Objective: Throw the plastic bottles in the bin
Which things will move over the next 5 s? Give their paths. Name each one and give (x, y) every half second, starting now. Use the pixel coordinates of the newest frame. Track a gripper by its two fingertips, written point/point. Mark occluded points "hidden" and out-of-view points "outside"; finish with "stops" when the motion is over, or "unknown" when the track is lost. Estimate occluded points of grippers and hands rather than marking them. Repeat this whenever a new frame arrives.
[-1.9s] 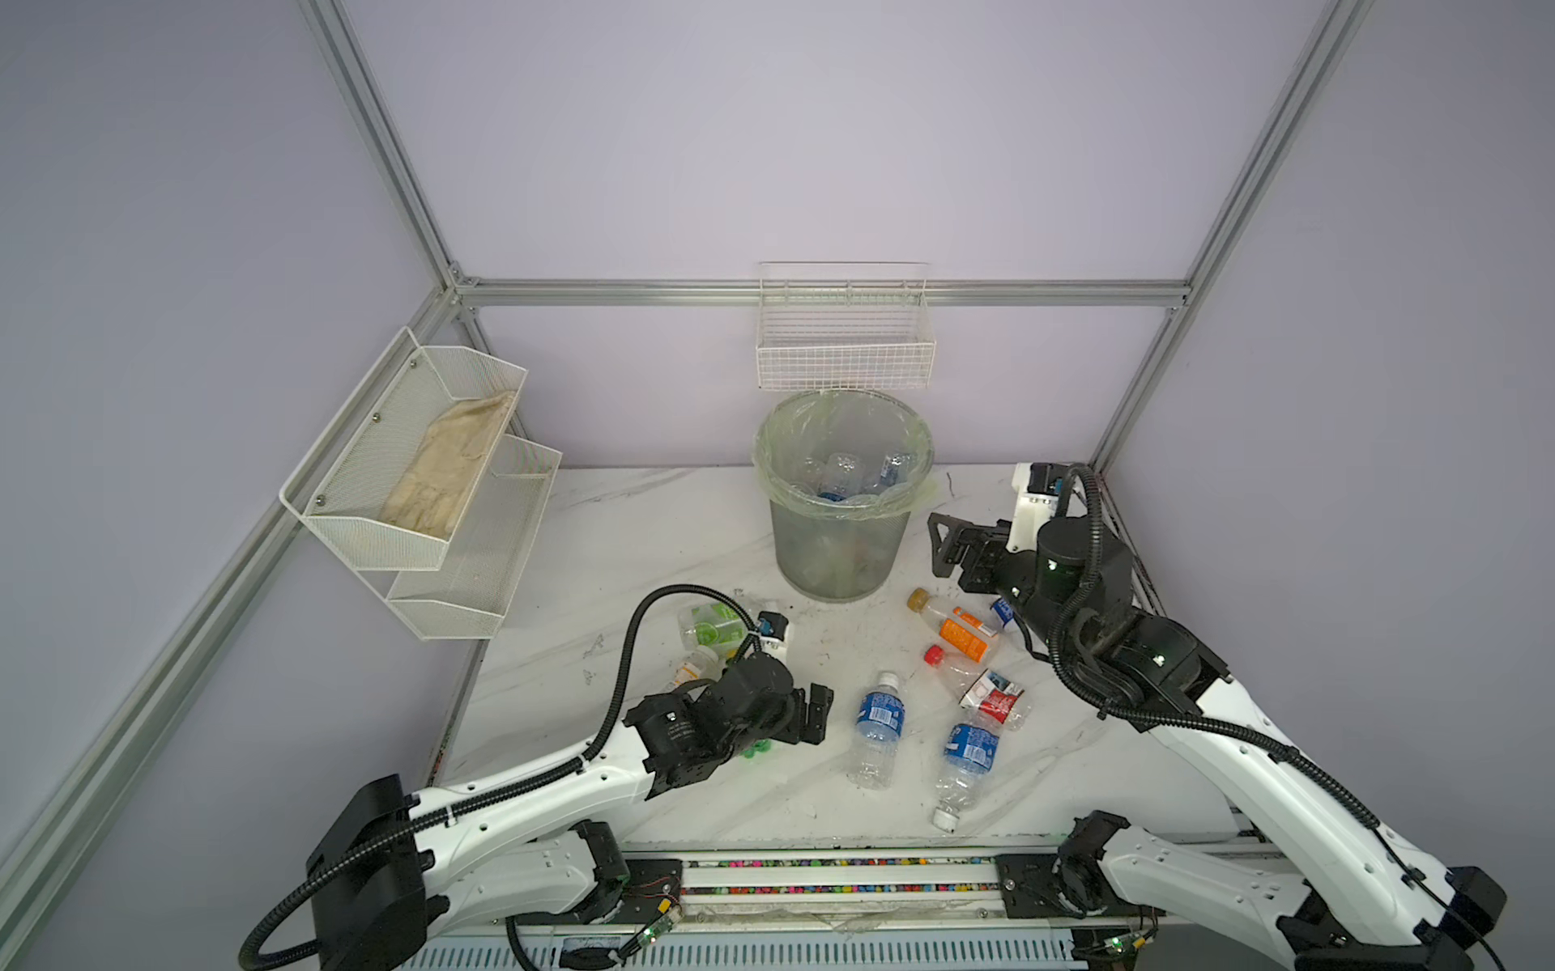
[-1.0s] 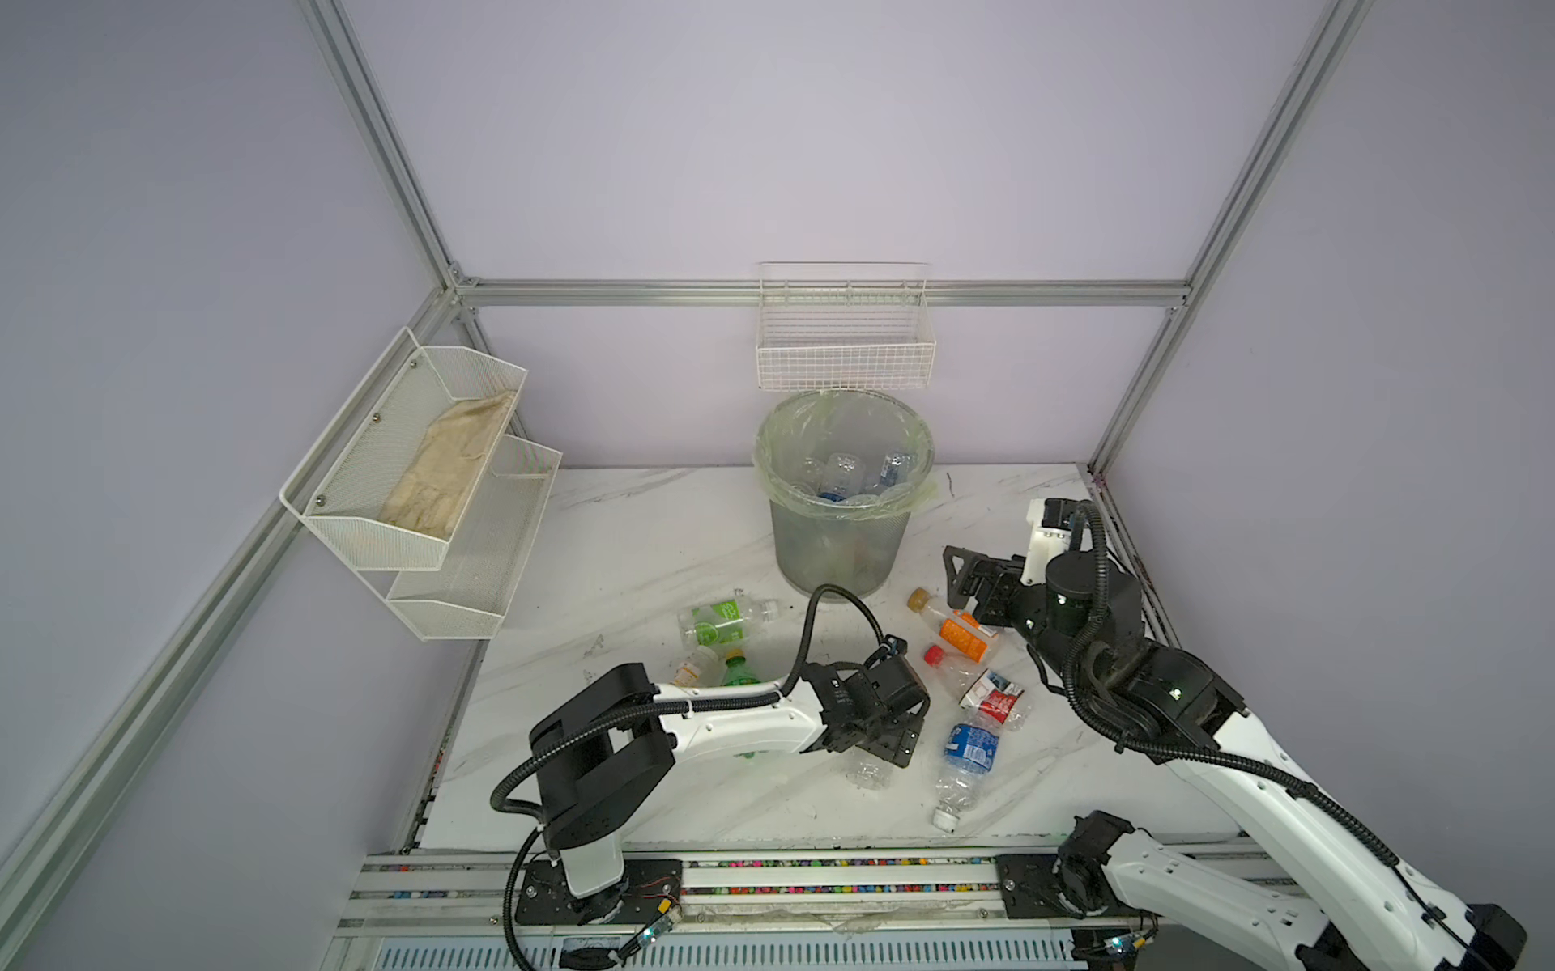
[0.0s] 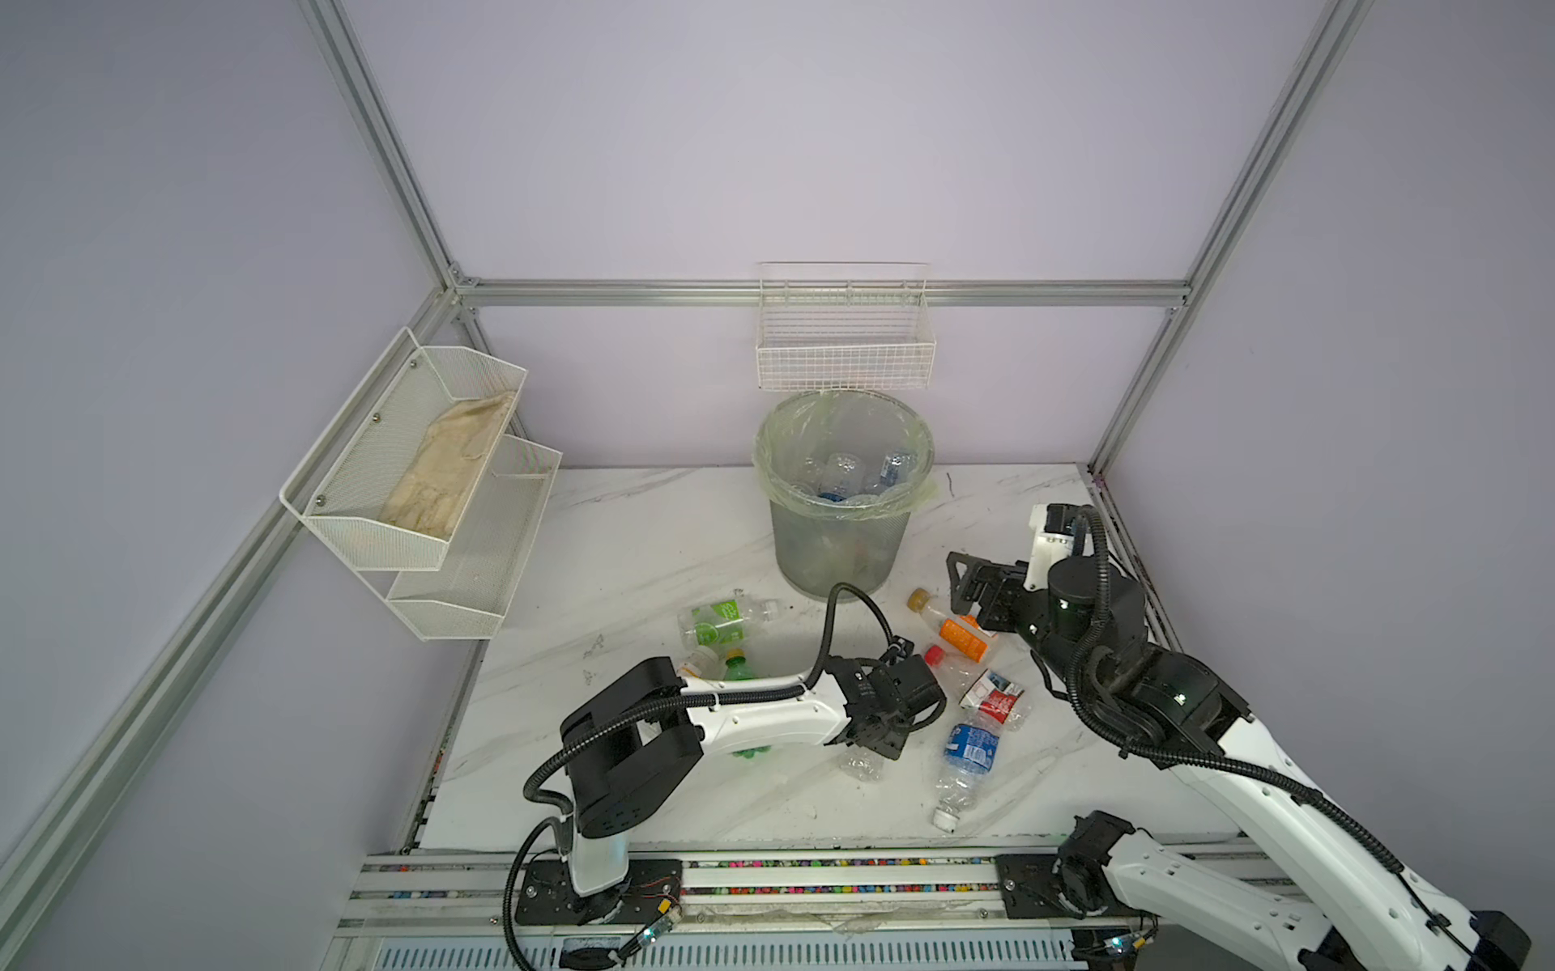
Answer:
clear bottle with blue label and white cap: (875, 723) (877, 690) (815, 603) (701, 588) (707, 543) (760, 475) (813, 407) (836, 460) (845, 488) stops
robot's left gripper: (865, 716)/(891, 729) (864, 681)/(892, 694) (810, 586)/(844, 596) (681, 584)/(713, 588) (695, 569)/(730, 577) (747, 513)/(787, 527) (789, 410)/(827, 419) (808, 417)/(881, 433) (753, 399)/(835, 412) (739, 446)/(818, 457) (722, 491)/(797, 498)
robot's right gripper: (950, 556)/(1014, 566) (952, 556)/(1017, 566) (962, 556)/(1026, 567) (964, 556)/(1028, 568) (961, 557)/(1024, 569) (961, 557)/(1024, 570) (979, 550)/(1042, 564) (990, 556)/(1054, 569) (975, 560)/(1038, 573) (966, 563)/(1029, 575) (961, 567)/(1024, 579)

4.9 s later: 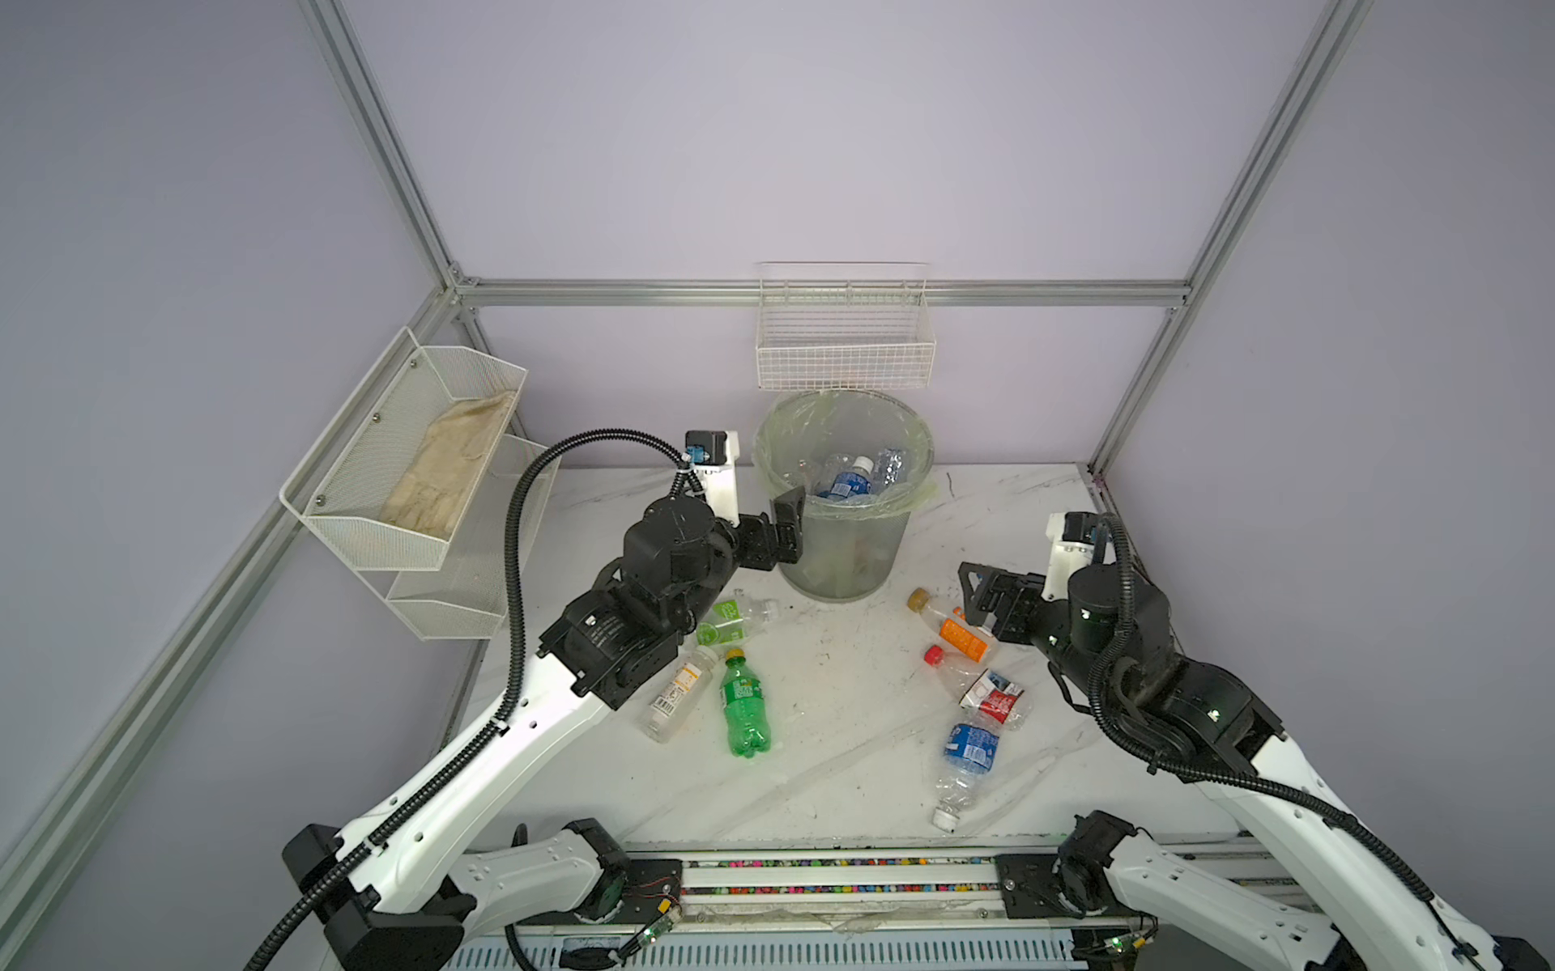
clear bottle with lime green label: (724, 621) (724, 621) (724, 621) (724, 621) (725, 621) (729, 621) (740, 621) (750, 620) (766, 619) (791, 619) (813, 619)
robot's left gripper: (725, 483)/(801, 491) (697, 548)/(769, 550) (686, 569)/(755, 567) (687, 584)/(751, 579) (687, 609)/(746, 603) (676, 615)/(733, 602) (702, 625)/(756, 611) (702, 628)/(757, 617) (731, 640)/(786, 634) (771, 634)/(827, 636) (771, 620)/(826, 631)

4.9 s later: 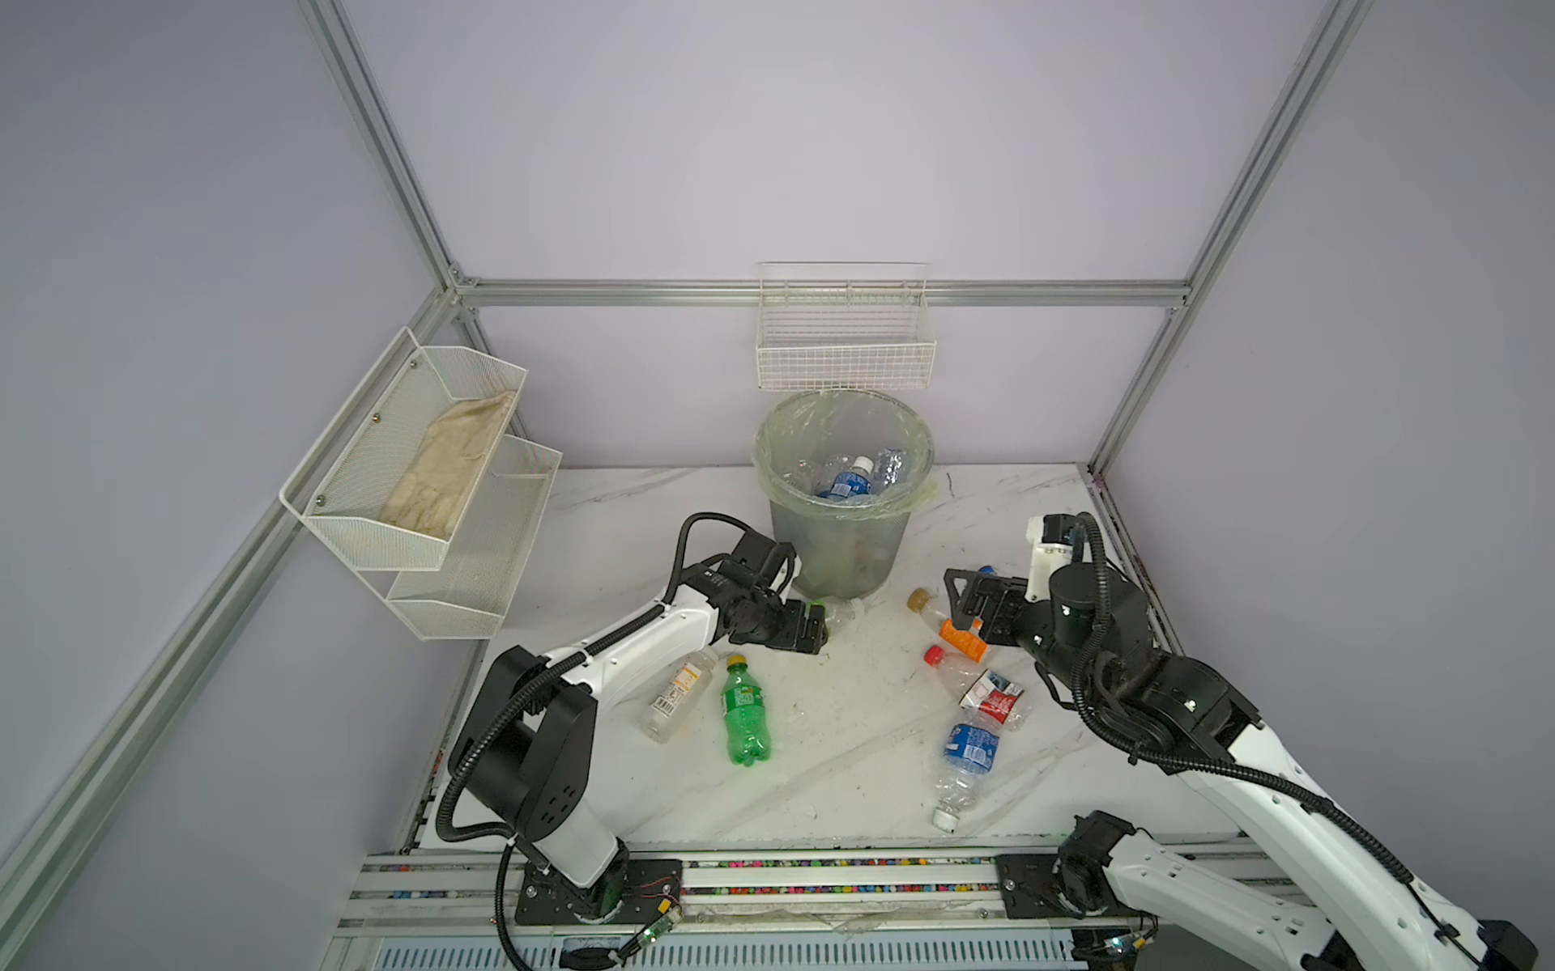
clear bottle with lime green label: (812, 619) (816, 621) (816, 621) (816, 621) (816, 621) (821, 631) (816, 617) (781, 607) (733, 576) (688, 546) (739, 482)
robot's left gripper: (770, 631)/(826, 637) (771, 594)/(822, 623) (781, 585)/(827, 620) (784, 592)/(829, 626) (782, 612)/(825, 642) (797, 634)/(819, 651) (793, 625)/(817, 643) (758, 618)/(784, 636) (714, 591)/(744, 607) (677, 557)/(710, 568) (738, 511)/(771, 522)

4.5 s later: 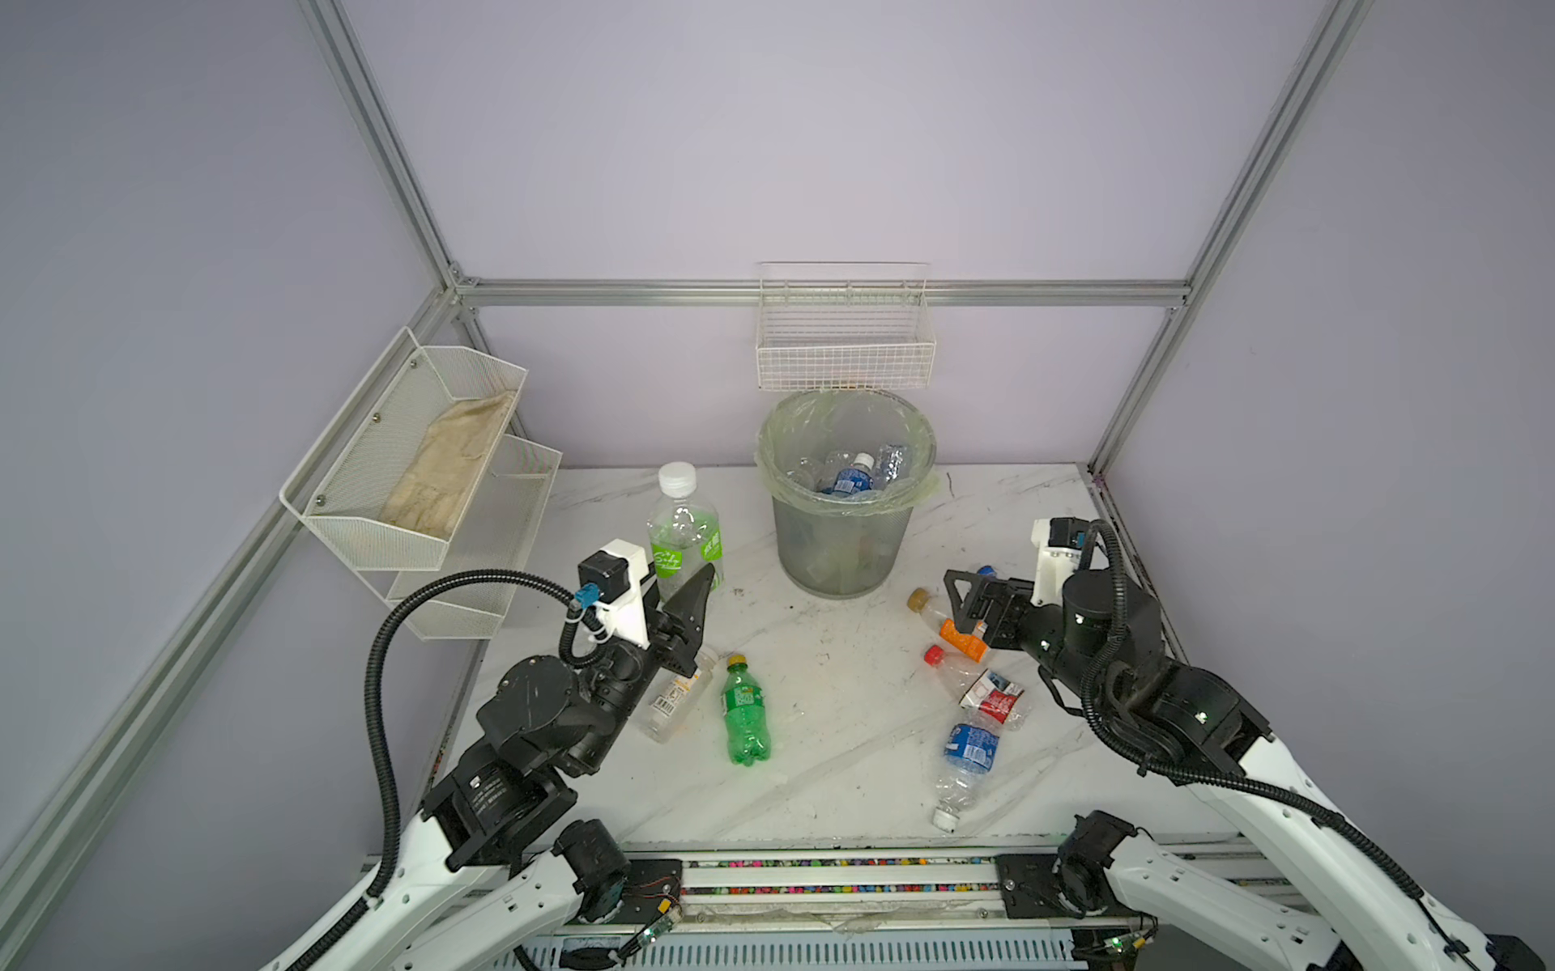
clear bottle with lime green label: (685, 544) (743, 478) (801, 412) (828, 444) (833, 456) stops
clear bottle with blue label and white cap: (965, 767) (965, 767) (965, 767) (965, 767) (965, 767) (965, 767) (965, 767) (960, 766) (953, 765) (942, 762) (928, 753)
robot's left gripper: (681, 554)/(714, 566) (741, 506)/(774, 517) (781, 423)/(817, 432) (765, 409)/(841, 429) (708, 446)/(787, 465) (693, 546)/(764, 555) (694, 614)/(760, 615) (688, 647)/(751, 642) stops
robot's right gripper: (947, 575)/(1006, 584) (948, 575)/(1007, 583) (957, 577)/(1015, 586) (957, 578)/(1016, 587) (945, 578)/(1004, 587) (919, 587)/(978, 595) (931, 644)/(990, 666) (949, 716)/(1001, 755) (934, 722)/(982, 760) (933, 726)/(965, 752) (922, 726)/(931, 733)

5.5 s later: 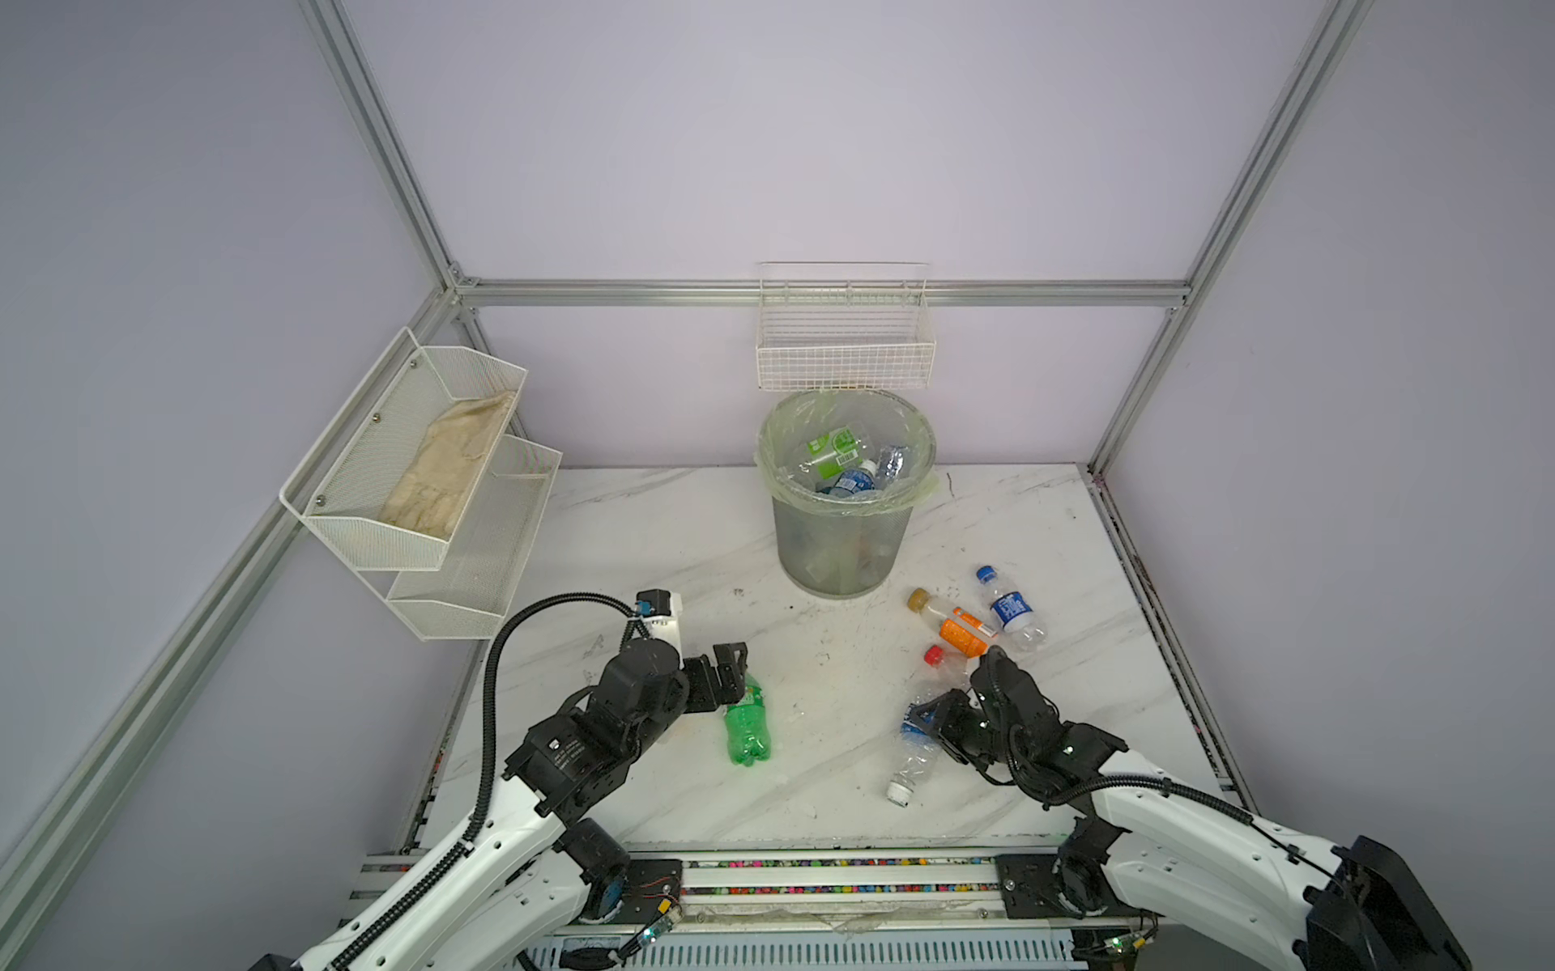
clear bottle with blue label and white cap: (916, 745) (901, 682) (880, 626) (907, 599) (1004, 566) (1146, 564) (1163, 550) (1093, 505) (1032, 478) (963, 439) (887, 400)
robot's left gripper: (681, 654)/(744, 648) (679, 657)/(741, 650) (675, 662)/(737, 654) (674, 662)/(736, 654) (674, 662)/(736, 654) (674, 662)/(736, 654) (673, 662)/(734, 654) (666, 663)/(727, 654) (660, 669)/(722, 660) (657, 670)/(718, 662) (647, 680)/(709, 673)
robot's right gripper: (913, 714)/(924, 725) (896, 652)/(908, 662) (875, 594)/(888, 601) (894, 566)/(909, 571) (991, 528)/(1006, 532) (1142, 532)/(1152, 536) (1204, 520)/(1210, 525) (1079, 469)/(1093, 474) (1034, 445)/(1050, 449) (974, 405)/(992, 409) (878, 356)/(901, 360)

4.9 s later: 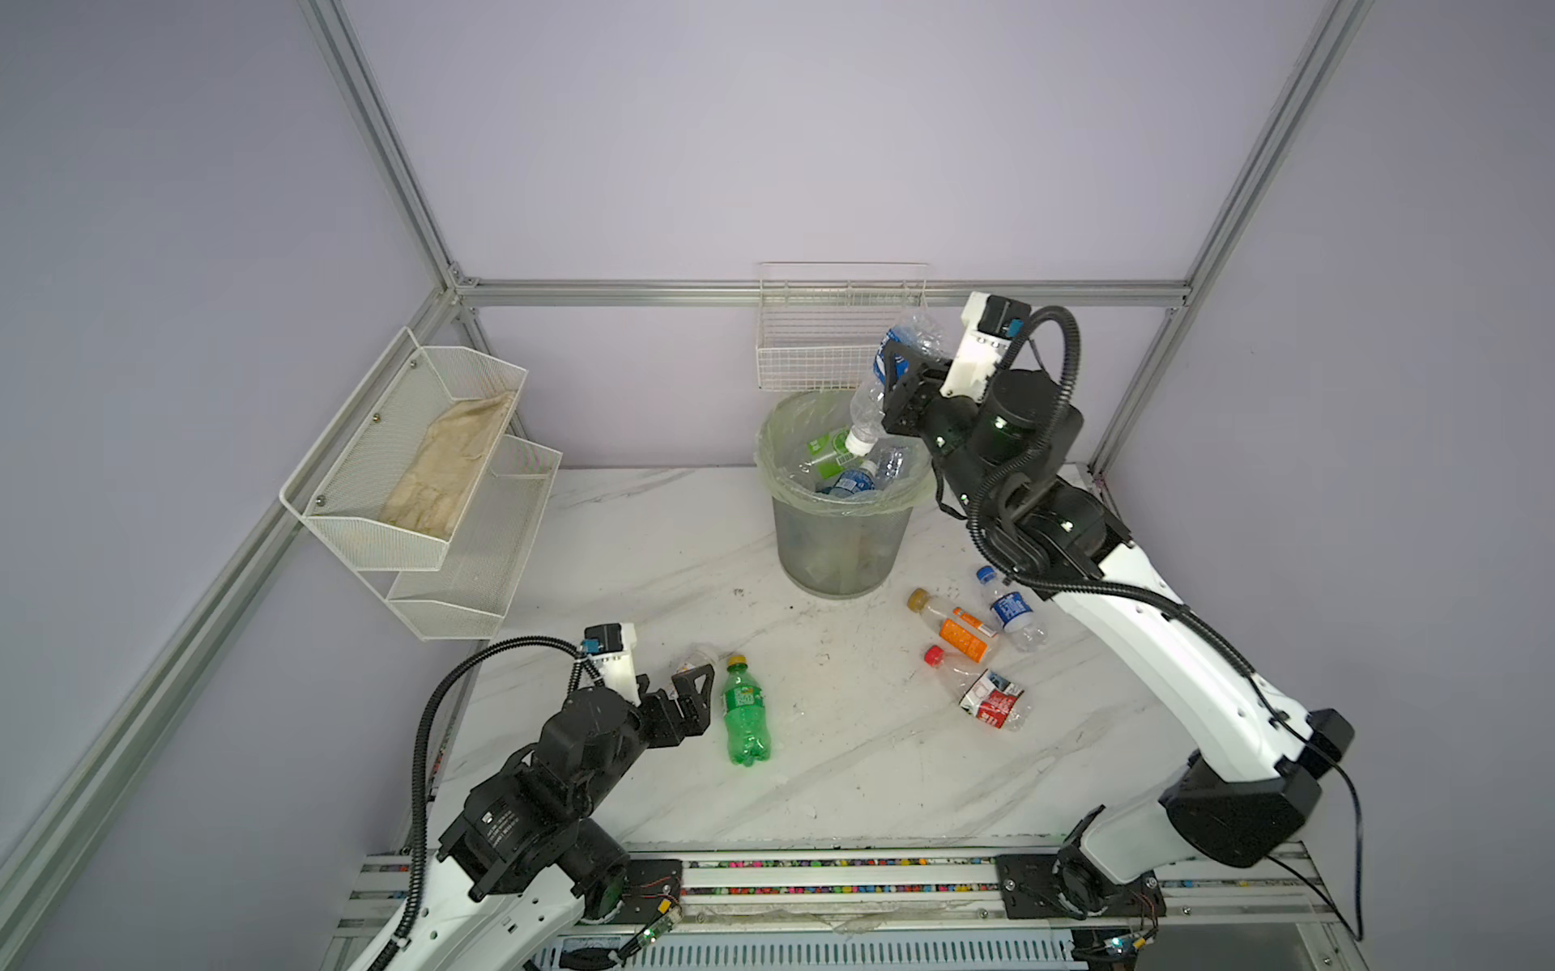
clear bottle with blue label and white cap: (887, 381) (887, 476) stops
green bottle with yellow cap: (746, 714) (746, 714) (746, 714) (746, 714) (746, 714) (746, 714) (754, 714) (761, 710) (763, 680) (747, 659) (734, 648)
robot's left gripper: (650, 678)/(712, 670) (637, 687)/(699, 679) (642, 688)/(705, 679) (657, 688)/(719, 678) (677, 686)/(738, 676) (697, 686)/(756, 674) (726, 708)/(783, 703) (752, 725)/(776, 724) (757, 701)/(780, 700) (744, 673)/(767, 672) (735, 661)/(758, 661)
robot's right gripper: (889, 345)/(911, 349) (861, 391)/(930, 399) (908, 385)/(980, 397) (922, 424)/(991, 434) (915, 467)/(982, 476) (920, 507)/(985, 517) (929, 531)/(993, 543) (939, 537)/(1001, 550) (937, 549)/(999, 561) (918, 570)/(976, 579) (876, 594)/(921, 597)

